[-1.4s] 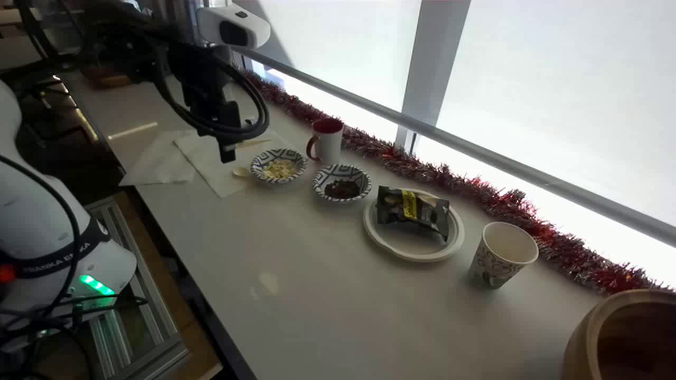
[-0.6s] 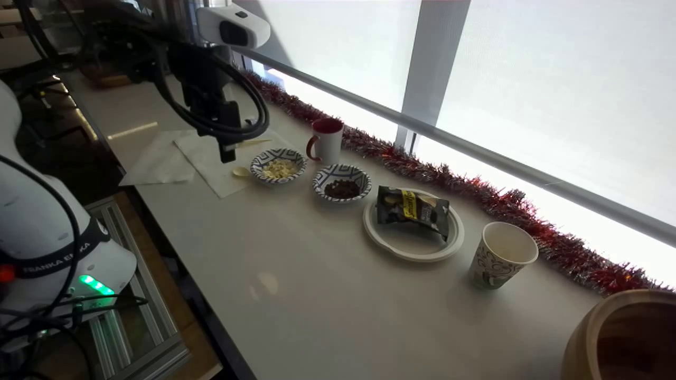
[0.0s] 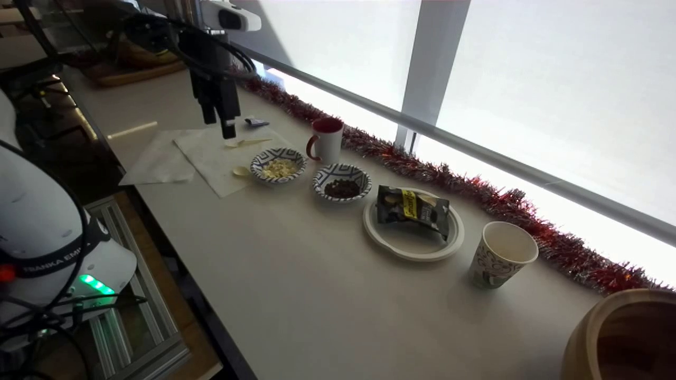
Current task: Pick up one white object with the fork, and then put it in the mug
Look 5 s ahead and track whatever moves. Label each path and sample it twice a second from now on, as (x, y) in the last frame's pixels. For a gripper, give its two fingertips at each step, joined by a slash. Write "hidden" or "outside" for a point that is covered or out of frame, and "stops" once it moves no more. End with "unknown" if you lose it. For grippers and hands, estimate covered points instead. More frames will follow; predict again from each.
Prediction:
cream plastic fork: (246, 142) (246, 142) (246, 142) (246, 142) (246, 142) (246, 142) (246, 142) (246, 142) (245, 142) (245, 136) (244, 121)
gripper: (231, 138)/(213, 125) (228, 119)/(226, 109) (234, 112)/(232, 101) (235, 112)/(233, 101) (237, 111)/(235, 101) (249, 120)/(245, 110) (254, 132)/(250, 123) (254, 143)/(252, 135) (253, 143)/(252, 138) (251, 141)/(251, 140) (251, 121)/(251, 120)

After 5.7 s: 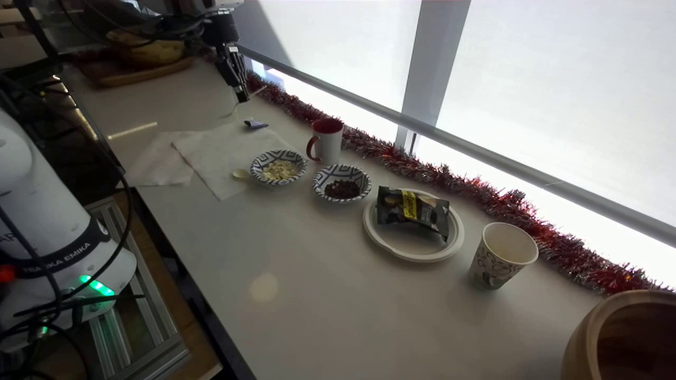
cream plastic fork: (245, 100) (256, 87) (265, 96) (275, 117) (282, 129) (287, 137) (286, 139) stops
gripper: (246, 101)/(247, 100) (261, 83)/(263, 82) (268, 89)/(270, 89) (275, 117)/(278, 116) (285, 131)/(287, 130) (287, 133)/(290, 132) (283, 133)/(286, 132) (284, 138)/(286, 137) stops

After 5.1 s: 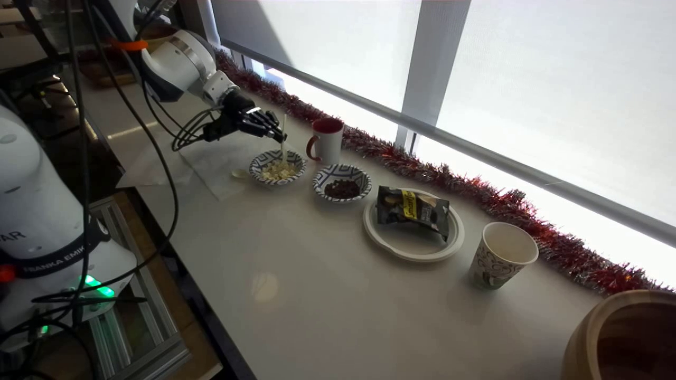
cream plastic fork: (283, 142) (289, 129) (298, 113) (304, 104) (302, 101) (309, 101) (319, 107) (323, 112) (323, 115) stops
small white food piece: (282, 169) (287, 153) (294, 135) (299, 124) (301, 121) (314, 122) (325, 127) (328, 131) hidden hidden hidden
gripper: (283, 139)/(286, 137) (286, 126)/(289, 124) (298, 112)/(300, 109) (304, 104)/(307, 101) (304, 104)/(307, 101) (317, 108)/(321, 106) (325, 117)/(329, 115) (328, 123)/(332, 121) (327, 125)/(331, 123) (325, 127)/(329, 125) (323, 130)/(328, 128)

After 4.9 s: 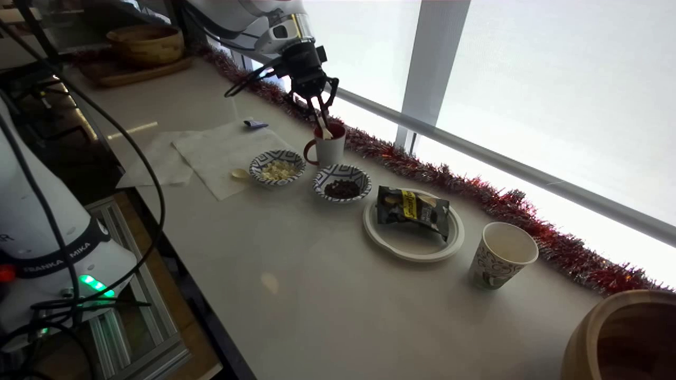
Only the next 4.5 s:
cream plastic fork: (321, 118) (321, 120) (316, 111) (298, 93) (297, 91) (294, 105) (276, 113) (265, 126) (262, 141) (262, 148)
gripper: (323, 129)/(328, 127) (323, 131)/(328, 129) (318, 118)/(323, 116) (294, 91)/(298, 89) (302, 83)/(305, 81) (303, 106)/(305, 104) (282, 113)/(284, 111) (265, 127)/(267, 126) (267, 141)/(268, 140) (265, 139)/(268, 134)

